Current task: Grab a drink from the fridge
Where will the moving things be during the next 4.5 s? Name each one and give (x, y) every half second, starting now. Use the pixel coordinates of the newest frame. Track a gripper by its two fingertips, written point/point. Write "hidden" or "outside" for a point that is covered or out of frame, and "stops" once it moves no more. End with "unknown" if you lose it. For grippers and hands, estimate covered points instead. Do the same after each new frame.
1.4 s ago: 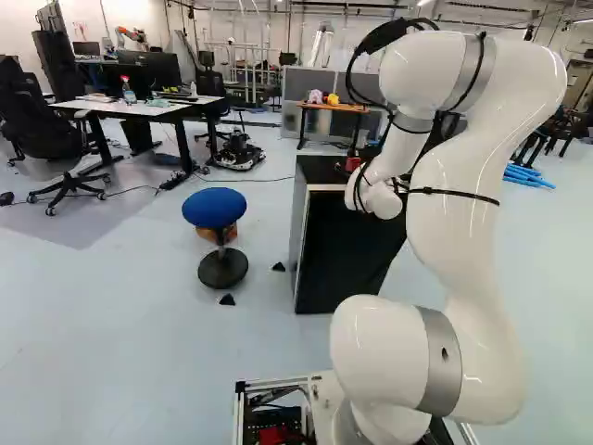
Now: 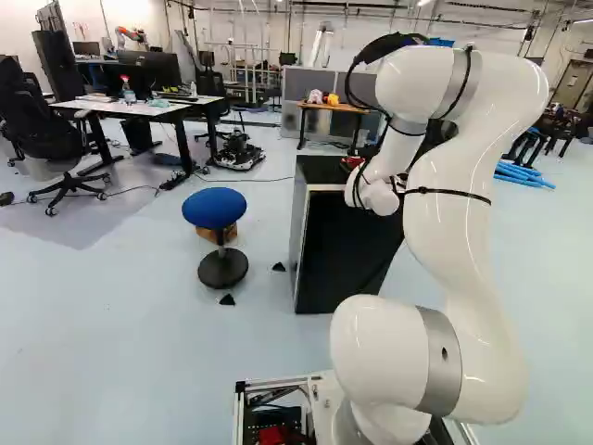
red drink can: (353, 166) (354, 162) (355, 158) (357, 155) (355, 152) (350, 154) (340, 161) (333, 175) (329, 190) (329, 202)
robot's right gripper: (340, 160)/(365, 160) (346, 156)/(358, 156) (348, 148)/(360, 148) (348, 147)/(360, 146) (345, 147)/(357, 147) (339, 149)/(352, 149) (330, 156)/(343, 156) (322, 171)/(336, 171) (317, 186)/(332, 186) (315, 197)/(330, 197)

